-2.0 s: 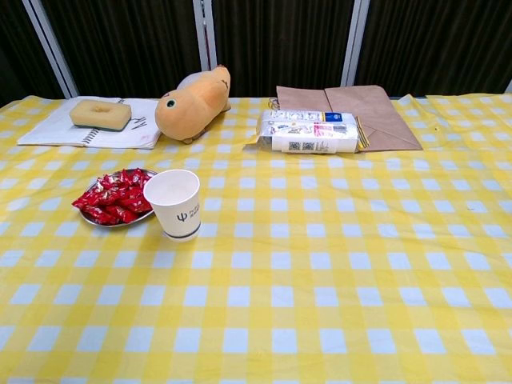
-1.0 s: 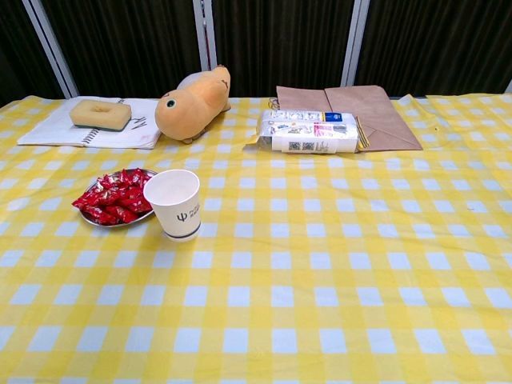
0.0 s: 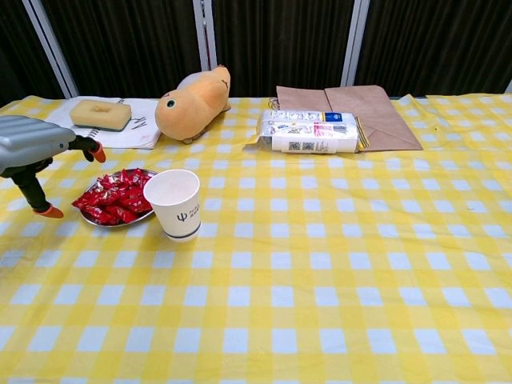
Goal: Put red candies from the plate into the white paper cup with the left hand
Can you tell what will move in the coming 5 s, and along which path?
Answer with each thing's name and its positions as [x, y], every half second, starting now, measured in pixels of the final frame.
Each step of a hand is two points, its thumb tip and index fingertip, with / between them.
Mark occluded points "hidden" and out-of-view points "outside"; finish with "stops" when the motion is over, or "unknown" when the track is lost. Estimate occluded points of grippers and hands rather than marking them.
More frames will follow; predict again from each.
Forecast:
round metal plate: [118, 198] [121, 197] [126, 192] stops
red wrapped candy: [116, 196] [118, 196] [124, 191] [126, 190] [124, 190] [124, 190] [126, 190] [126, 191] [122, 191] [114, 170] [122, 147]
red wrapped candy: [126, 181] [128, 184] [134, 181] [136, 179] [134, 179] [134, 179] [134, 180] [132, 180] [126, 178] [115, 152] [127, 128]
red wrapped candy: [142, 179] [142, 178] [150, 175] stops
red wrapped candy: [121, 214] [122, 214] [118, 210] [118, 210] [118, 209] [119, 208] [121, 207] [118, 205] [100, 202] [107, 201] [107, 201]
red wrapped candy: [106, 185] [108, 185] [112, 182] [114, 180] [114, 179] [115, 179] [116, 180] [116, 180] [114, 178] [120, 179] [120, 177]
left hand: [62, 215]/[103, 161] [94, 226]/[128, 182] [108, 220]/[134, 178] [110, 219]/[136, 177] [105, 215]/[130, 174] [109, 213]/[133, 174] [116, 211]/[138, 176] [119, 207]/[136, 175] [117, 202]/[130, 173] [109, 179]/[122, 150] [122, 157]/[135, 127]

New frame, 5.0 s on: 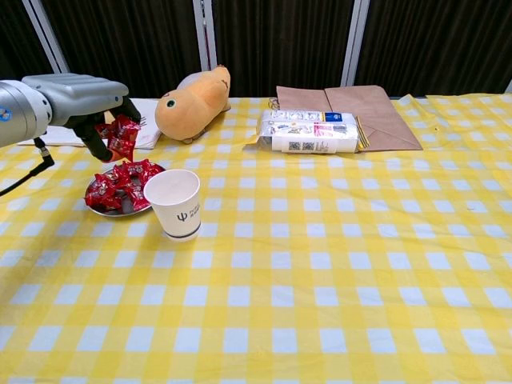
red wrapped candy: [122, 147] [152, 160] [169, 182] [178, 208] stops
red wrapped candy: [127, 128] [159, 138] [174, 150] hidden hidden hidden hidden hidden hidden hidden hidden
red wrapped candy: [133, 190] [133, 190] [133, 190] [133, 190] [133, 190] [133, 190] [133, 190] [132, 190] [128, 191] [130, 185] [122, 167]
red wrapped candy: [107, 201] [107, 201] [110, 202] [117, 206] [117, 206] [117, 206] [117, 206] [122, 207] stops
red wrapped candy: [120, 177] [120, 177] [120, 178] [118, 181] [118, 181] [118, 181] [118, 181] [118, 183] stops
left hand: [122, 157]/[135, 127] [150, 169]/[167, 137] [165, 180]/[180, 153] [168, 178]/[177, 167] [128, 168]/[146, 143] [97, 183]/[121, 152] [101, 197]/[123, 169] [114, 209]/[131, 181] [114, 206]/[130, 185] [125, 194]/[133, 174] [119, 175]/[125, 160]

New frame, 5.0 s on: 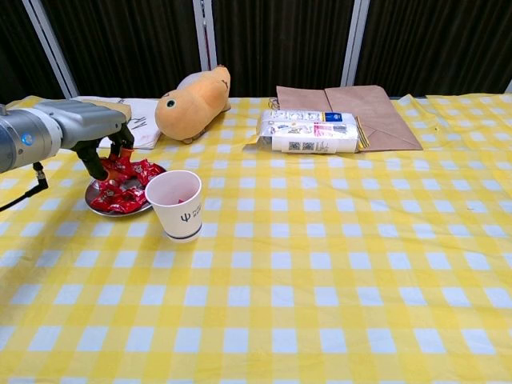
red wrapped candy: [122, 167] [133, 148] [157, 152] [180, 171] [181, 186] [172, 196] [177, 194] stops
left hand: [119, 175]/[125, 160] [129, 157]/[136, 143] [152, 162]/[161, 150] [171, 179]/[180, 167] [174, 184]/[182, 172] [171, 183]/[184, 168] [148, 177]/[171, 149] [124, 177]/[149, 144] [143, 195]/[161, 169] [152, 197]/[165, 179] [151, 183]/[156, 171]

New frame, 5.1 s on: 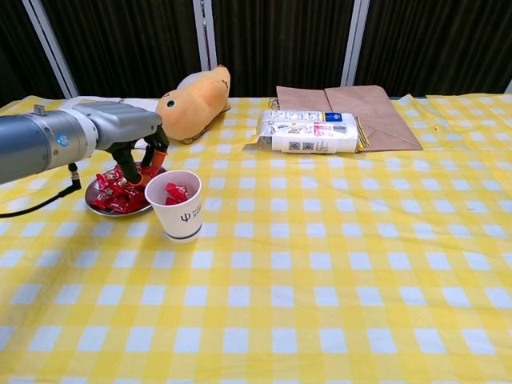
red wrapped candy: [149, 172] [157, 160] [174, 173] [189, 193] stops
red wrapped candy: [124, 206] [124, 206] [124, 206] [124, 206] [124, 206] [124, 206] [124, 206] [132, 205] stops
left hand: [150, 180]/[154, 169] [161, 166]/[165, 156] [169, 169]/[176, 157] [163, 176]/[180, 157] [126, 178]/[158, 138] [106, 184]/[131, 149] [114, 195]/[134, 169] [127, 198]/[148, 174] [134, 198]/[156, 176] [134, 199]/[154, 177] [130, 201]/[149, 179]

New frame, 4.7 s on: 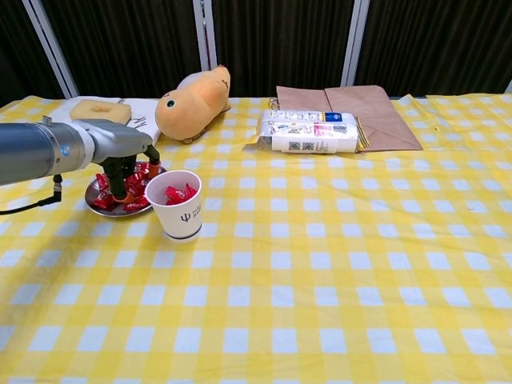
red wrapped candy: [136, 204] [133, 205] [131, 203] [132, 195] [129, 181] [128, 166] [160, 153] [171, 170] [178, 186] [174, 195] [174, 195]
red wrapped candy: [139, 190] [137, 190] [134, 191] [135, 184] [134, 169] [134, 153] [169, 138] [181, 154] [190, 168] [189, 179] [187, 187]
red wrapped candy: [129, 186] [126, 188] [123, 188] [122, 181] [119, 166] [118, 150] [149, 134] [160, 149] [169, 163] [169, 173] [167, 183]
left hand: [133, 199]/[152, 178] [128, 202]/[147, 179] [125, 201]/[141, 185] [124, 192]/[137, 178] [120, 176]/[131, 163] [122, 161]/[130, 146] [155, 148]/[165, 131] [166, 163]/[176, 146] [174, 176]/[184, 160] [173, 185]/[184, 169] [173, 180]/[191, 160]

